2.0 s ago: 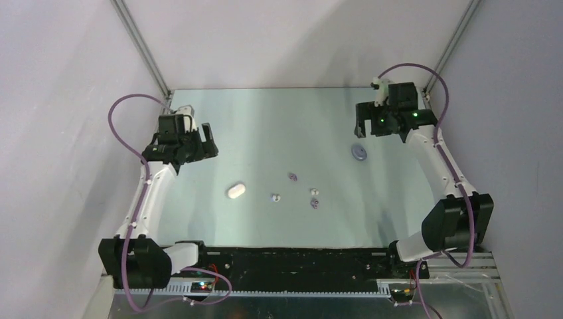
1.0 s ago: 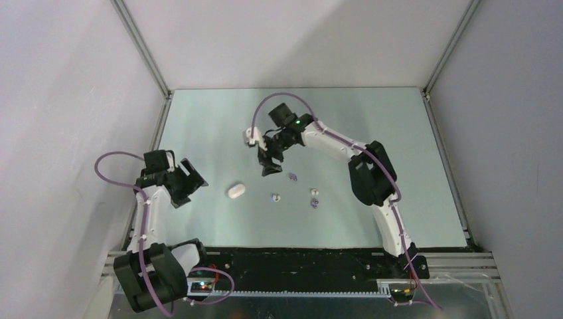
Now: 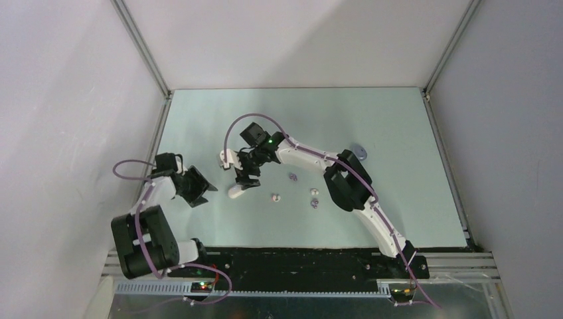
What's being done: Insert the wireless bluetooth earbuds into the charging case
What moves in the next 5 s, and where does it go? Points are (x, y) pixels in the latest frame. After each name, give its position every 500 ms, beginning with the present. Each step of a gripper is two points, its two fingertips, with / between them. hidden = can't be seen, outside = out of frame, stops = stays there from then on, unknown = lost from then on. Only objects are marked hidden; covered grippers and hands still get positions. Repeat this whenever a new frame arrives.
white charging case: (236, 190) (238, 191) (249, 186) (254, 184) (254, 184) (260, 156) (270, 110) (279, 91) (281, 79) stops
robot's left gripper: (208, 199)/(216, 189) (223, 192)/(228, 187) (251, 196)/(255, 193) (230, 195)/(243, 188) (210, 185)/(225, 174) (215, 177)/(228, 166) (246, 96)/(255, 98) (269, 76)/(274, 82) (276, 80)/(280, 85) (281, 82)/(283, 85) (282, 82)/(283, 84)
robot's right gripper: (243, 189)/(237, 171) (244, 186)/(238, 168) (256, 180)/(255, 163) (265, 185)/(266, 169) (258, 195)/(258, 178) (259, 183)/(259, 175) (279, 105)/(282, 93) (283, 97)/(286, 85) (284, 86)/(287, 75) (281, 87)/(284, 75) (281, 101)/(287, 73)

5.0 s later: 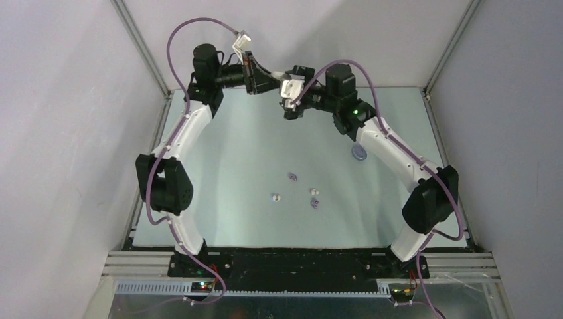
white charging case: (278, 78) (274, 105) (274, 114) (272, 117) (273, 112) (273, 110) (274, 111) (275, 111) (276, 107) (272, 103) (264, 101)
robot's left gripper: (282, 81)/(283, 83) (275, 106)/(276, 111) (275, 114)/(276, 119) (273, 113)/(275, 124) (270, 108)/(273, 118) (274, 110)/(275, 115) (275, 111)/(276, 116) (276, 110)/(276, 115) (275, 110)/(276, 115) (272, 101)/(274, 106) (262, 104)/(265, 107)
robot's right gripper: (281, 101)/(286, 73) (286, 102)/(289, 83) (279, 128)/(280, 113) (279, 121)/(279, 116) (281, 117)/(282, 112) (279, 116)/(280, 112) (277, 119)/(279, 104) (276, 109)/(280, 97) (279, 101)/(283, 90) (291, 106)/(296, 93) (312, 162)/(314, 154)

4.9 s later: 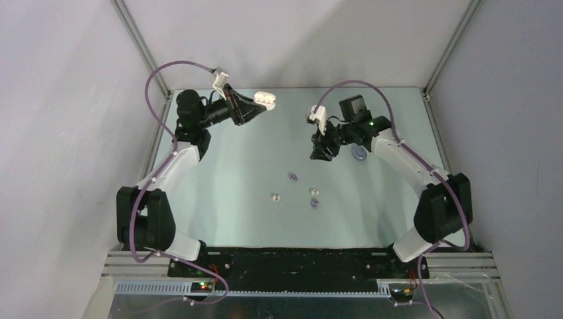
white charging case: (265, 100) (259, 102) (256, 103) (255, 103) (255, 103) (255, 104) (255, 106) (257, 108) (268, 114) (274, 117) (274, 117)
robot's left gripper: (264, 104)/(266, 106) (257, 107)/(260, 109) (254, 107)/(257, 109) (254, 107)/(256, 109) (254, 107)/(256, 109) (254, 107)/(256, 109) (254, 111)/(257, 113) (255, 112)/(258, 114) (270, 121)/(272, 124) stops
robot's right gripper: (311, 157)/(313, 149) (314, 182)/(314, 175) (312, 187)/(312, 181) (313, 188)/(312, 183) (313, 191)/(312, 186) (313, 191)/(312, 188) (312, 192)/(312, 191) (317, 180)/(317, 180) (301, 126)/(301, 126) (284, 113)/(284, 113) (279, 112)/(279, 112)

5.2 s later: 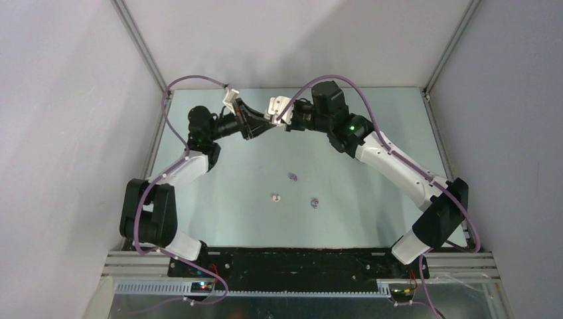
white charging case: (274, 117) (274, 117) (274, 116) (273, 115) (273, 115) (269, 115) (250, 118) (242, 144) (231, 145) (218, 143) (216, 142)
white earbud: hidden hidden hidden hidden hidden (273, 115) (256, 119) (247, 143) (236, 145) (223, 143) (222, 142)
robot's left gripper: (274, 120)/(276, 122) (274, 119)/(275, 121) (273, 118)/(275, 120) (273, 118)/(275, 120) (272, 117)/(274, 119) (268, 116)/(270, 119) (250, 123)/(252, 126) (240, 148)/(243, 152) (223, 146)/(227, 147) (217, 148)/(221, 149) (216, 147)/(220, 148)
robot's right gripper: (278, 112)/(278, 112) (279, 112)/(279, 112) (278, 113)/(278, 113) (279, 114)/(279, 114) (278, 123)/(280, 114) (299, 119)/(307, 104) (306, 155)/(308, 151) (288, 185)/(288, 180) (290, 195)/(287, 187) (286, 205)/(282, 196) (280, 201)/(277, 194)

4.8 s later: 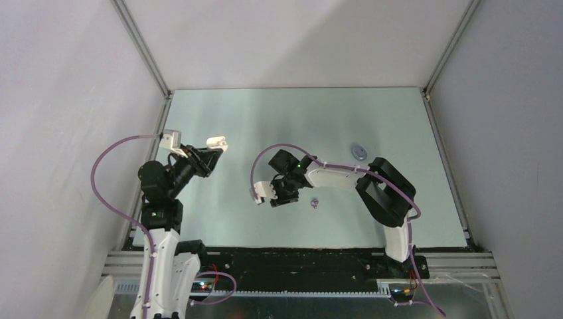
white earbud: hidden hidden (274, 200) (281, 194) (308, 177) (325, 179) stops
robot's right gripper: (283, 204)/(280, 196) (277, 200)/(274, 192) (277, 200)/(276, 197) (282, 198)/(282, 197) (314, 174)/(316, 173) (323, 176)/(329, 177) (322, 174)/(333, 174) (323, 175)/(320, 168) (325, 176)/(321, 172) stops

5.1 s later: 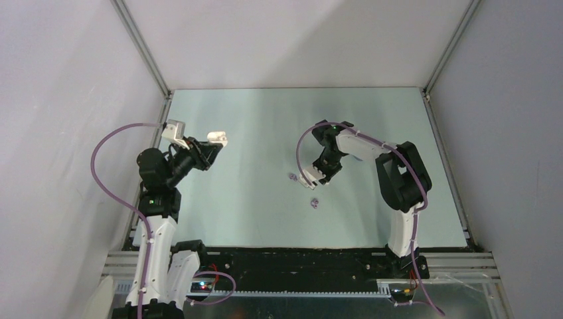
white charging case: (217, 138) (217, 138) (216, 138) (234, 145) (258, 157) (261, 163) stops
white earbud: (223, 138) (223, 138) (222, 138) (239, 146) (264, 158) (266, 164) hidden hidden hidden hidden hidden
white earbud: (326, 181) hidden hidden (311, 172) (280, 146) (263, 159) hidden hidden hidden hidden hidden
robot's left gripper: (216, 142)/(221, 143) (216, 142)/(220, 143) (216, 142)/(220, 143) (230, 147)/(234, 149) (257, 159)/(259, 163) (261, 163)/(262, 168) stops
robot's right gripper: (328, 178)/(324, 174) (332, 182)/(328, 180) (330, 183)/(328, 181) (316, 171)/(316, 169) (285, 147)/(286, 145) (265, 157)/(266, 155) (261, 162)/(262, 159) stops

